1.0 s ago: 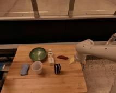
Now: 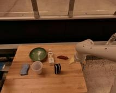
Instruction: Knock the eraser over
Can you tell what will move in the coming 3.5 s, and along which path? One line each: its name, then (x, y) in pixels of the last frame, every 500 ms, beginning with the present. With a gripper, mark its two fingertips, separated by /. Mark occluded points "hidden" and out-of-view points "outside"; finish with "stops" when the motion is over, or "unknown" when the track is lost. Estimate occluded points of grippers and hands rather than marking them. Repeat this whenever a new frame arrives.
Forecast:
black and white striped eraser: (58, 69) (58, 69) (58, 69) (58, 69) (58, 69) (58, 69) (58, 68) (55, 67)
white plastic bottle: (51, 57) (51, 57) (51, 57) (51, 57) (51, 57) (51, 57) (51, 57) (50, 54)
robot's right gripper: (70, 64)/(83, 63) (70, 64)/(83, 63) (70, 64)/(83, 63) (69, 67)/(82, 66) (66, 72)/(79, 70) (59, 74)/(71, 69) (58, 72)/(69, 66) (63, 66)/(74, 61)

